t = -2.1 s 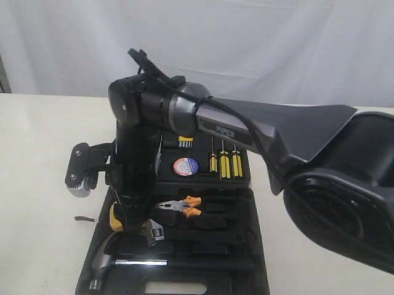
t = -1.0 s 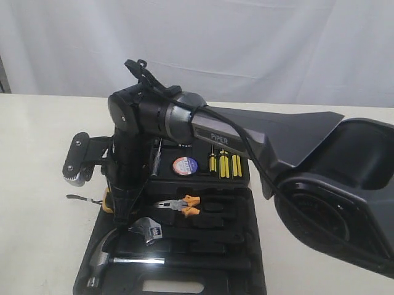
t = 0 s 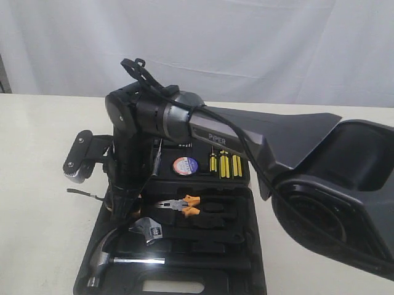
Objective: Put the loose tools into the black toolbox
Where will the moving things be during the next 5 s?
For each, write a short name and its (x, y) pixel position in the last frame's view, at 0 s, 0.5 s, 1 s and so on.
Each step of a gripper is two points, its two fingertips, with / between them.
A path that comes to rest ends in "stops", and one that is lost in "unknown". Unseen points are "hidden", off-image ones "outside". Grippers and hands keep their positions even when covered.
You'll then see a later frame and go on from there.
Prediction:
robot's right gripper: (125, 215)/(134, 182) (122, 192)/(129, 178) (108, 203)/(108, 203) (104, 197)/(104, 197) (116, 196)/(116, 196) (134, 185)/(134, 185) (131, 195)/(131, 195) (113, 137)/(113, 137) (191, 257)/(191, 257) outside outside/(197, 281)

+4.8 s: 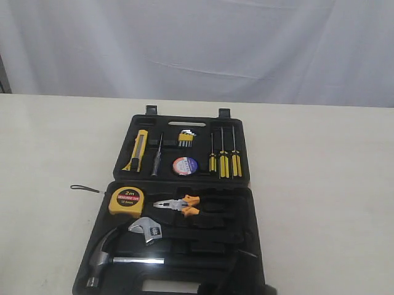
black toolbox: (176, 211) (176, 211) (181, 209) (196, 202) stops
robot's right gripper: outside/(206, 291) outside/(194, 275) outside/(182, 283) (266, 54)/(288, 38) (295, 55)/(323, 44) (344, 109)/(344, 109) (327, 139)/(327, 139) outside outside outside outside

